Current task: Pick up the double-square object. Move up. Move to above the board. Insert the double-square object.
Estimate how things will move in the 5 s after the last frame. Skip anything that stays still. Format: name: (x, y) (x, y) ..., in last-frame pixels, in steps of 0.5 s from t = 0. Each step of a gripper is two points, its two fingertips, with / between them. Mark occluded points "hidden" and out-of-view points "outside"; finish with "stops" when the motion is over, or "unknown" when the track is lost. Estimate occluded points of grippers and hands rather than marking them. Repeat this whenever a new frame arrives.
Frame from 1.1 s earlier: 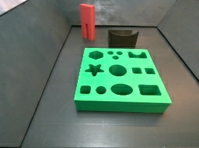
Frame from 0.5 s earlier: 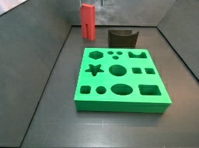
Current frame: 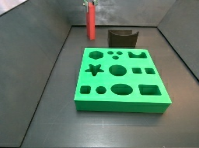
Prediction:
red double-square peg: (90, 21) (90, 20) (90, 18) (92, 13) (92, 5) (91, 2) (91, 2) (91, 1) (99, 3) (112, 9) (127, 15)
gripper: (97, 11)/(86, 12) (95, 10)/(87, 11) (94, 9)/(87, 10) (95, 0)/(87, 1) outside outside outside outside outside outside outside

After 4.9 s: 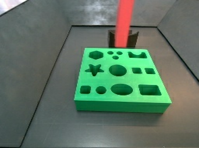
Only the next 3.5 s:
red double-square peg: (124, 14) (137, 18) (145, 23) (148, 24) (150, 25) (150, 29) (153, 33) (158, 44)
gripper: outside outside outside outside (166, 2)/outside (159, 13)/(148, 9) (158, 21)/(152, 16) (161, 29)/(156, 24)

